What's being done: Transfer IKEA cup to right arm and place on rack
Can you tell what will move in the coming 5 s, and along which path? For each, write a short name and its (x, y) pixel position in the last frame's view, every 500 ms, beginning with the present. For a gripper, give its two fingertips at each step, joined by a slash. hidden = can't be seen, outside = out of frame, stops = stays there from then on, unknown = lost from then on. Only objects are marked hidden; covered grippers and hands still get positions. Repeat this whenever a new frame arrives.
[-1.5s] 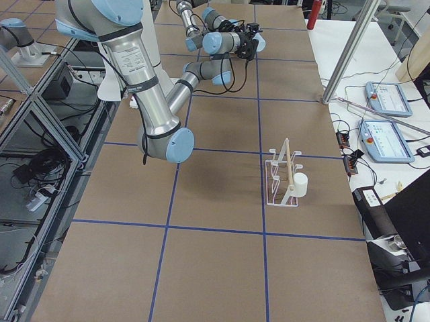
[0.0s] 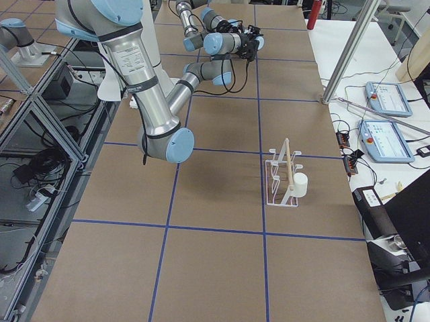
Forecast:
pale blue cup: (257, 42) (267, 58) (277, 73) (285, 106) (289, 141) (286, 152) (282, 162) (281, 168) (280, 170) (280, 173) (279, 176)
robot's left gripper: (245, 46)/(247, 43) (240, 47)/(251, 32) (243, 46)/(251, 28) (250, 47)/(255, 32) (255, 43)/(258, 32) (255, 43)/(257, 33) stops
robot's right gripper: (262, 35)/(257, 49) (269, 36)/(264, 50) (281, 59)/(279, 74) (295, 103)/(295, 118) (295, 138)/(297, 151) (295, 154)/(296, 167) (290, 159)/(292, 172) (287, 162)/(289, 175) (288, 166)/(290, 179) stops

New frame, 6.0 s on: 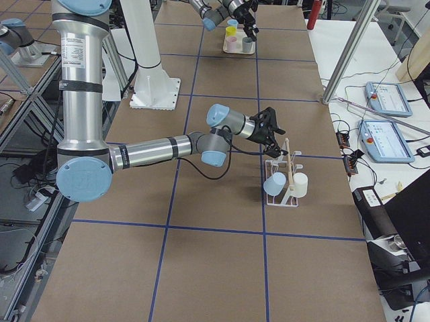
grey cup: (247, 44) (247, 44) (247, 44) (247, 44) (247, 44) (247, 44) (247, 44) (247, 44) (247, 44) (247, 44) (256, 37)
robot's left gripper: (256, 40)/(257, 32) (248, 27)/(247, 25) (241, 21)/(239, 23) (242, 25)/(240, 30) (247, 31)/(244, 37) (247, 32)/(244, 38) (248, 32)/(245, 38) (248, 34)/(246, 39) (249, 36)/(247, 40) (249, 38)/(248, 40) (251, 34)/(251, 34)
robot's right gripper: (285, 134)/(287, 153) (277, 110)/(278, 129) (267, 93)/(267, 112) (263, 87)/(263, 106) stops

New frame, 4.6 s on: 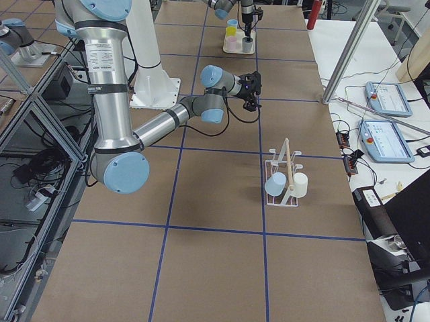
grey cup: (247, 44) (258, 36) (268, 27) (277, 20) (274, 22) (271, 25) (268, 27) (266, 29) (263, 32) (261, 35) (258, 38)
robot's left gripper: (249, 38)/(248, 40) (252, 32)/(252, 32) (264, 16)/(264, 16) (275, 16)/(275, 16) (270, 25)/(271, 25) (265, 31)/(265, 30) (263, 32)/(263, 31) (261, 34)/(262, 33) (258, 36)/(258, 36) (254, 40)/(254, 39) (251, 42)/(251, 41)
robot's right gripper: (261, 87)/(260, 106) (260, 87)/(260, 106) (260, 84)/(259, 103) (262, 76)/(260, 95) (263, 70)/(259, 90) (259, 56)/(254, 75) (259, 37)/(253, 57) (256, 30)/(251, 49) stops

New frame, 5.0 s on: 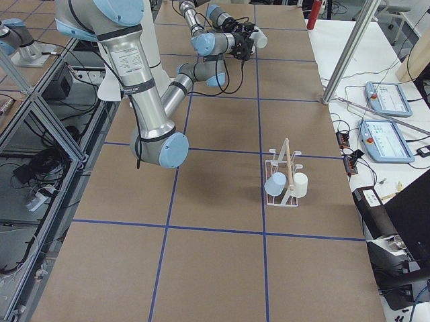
grey cup: (258, 38) (256, 39) (255, 41) (255, 42) (259, 44) (265, 52) (274, 76) (282, 101) (285, 115) (285, 129) (283, 144)
robot's left gripper: (251, 42)/(251, 41) (249, 42)/(249, 42) (247, 44)/(247, 43) (245, 44)/(246, 44) (242, 47)/(248, 41) (239, 49)/(250, 34) (245, 51)/(250, 35) (262, 44)/(263, 34) (281, 25)/(281, 22) (284, 2)/(281, 6) (273, 3)/(270, 9)
robot's right gripper: (257, 31)/(252, 51) (258, 32)/(252, 51) (258, 32)/(252, 51) (258, 33)/(253, 51) (260, 37)/(256, 51) (273, 41)/(269, 55) (282, 70)/(279, 85) (288, 96)/(286, 111) (292, 109)/(292, 122) (289, 124)/(290, 136) (286, 139)/(287, 150)

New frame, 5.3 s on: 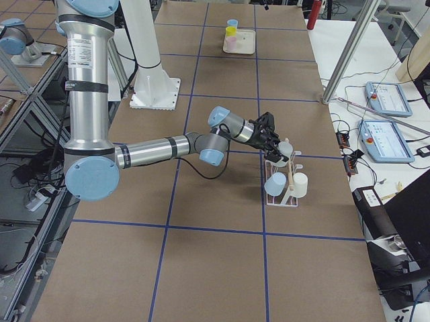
grey cup: (282, 153) (282, 155) (280, 155) (278, 156) (277, 157) (275, 162) (273, 169) stops
robot's left gripper: (272, 3)/(268, 9) (271, 3)/(267, 9) (271, 3)/(267, 9) (271, 3)/(267, 9) (271, 3)/(267, 9) (271, 3)/(267, 9) (271, 3)/(267, 9) (271, 4)/(267, 9) (263, 1)/(258, 7) (246, 4)/(240, 10) (238, 5)/(233, 11)
robot's right gripper: (286, 147)/(288, 159) (286, 150)/(288, 162) (285, 149)/(287, 161) (282, 151)/(284, 162) (282, 152)/(284, 163) (282, 155)/(284, 166) (280, 154)/(283, 169) (279, 148)/(282, 163) (271, 136)/(276, 153) (267, 124)/(270, 143) (265, 119)/(268, 138)

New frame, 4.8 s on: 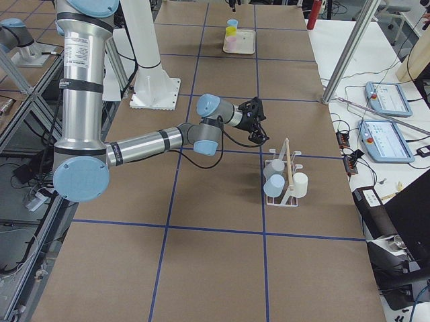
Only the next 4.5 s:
sky blue cup: (232, 26) (232, 26) (232, 26) (232, 26) (232, 26) (232, 26) (232, 26) (236, 23) (240, 19) (243, 16)
robot's left gripper: (239, 4)/(234, 11) (236, 9)/(232, 15) (236, 10)/(232, 16) (235, 12)/(231, 18) (234, 15)/(230, 21) (233, 18)/(230, 22) (233, 20)/(231, 23) (233, 21)/(232, 23) (233, 21)/(233, 21) (244, 11)/(243, 11)

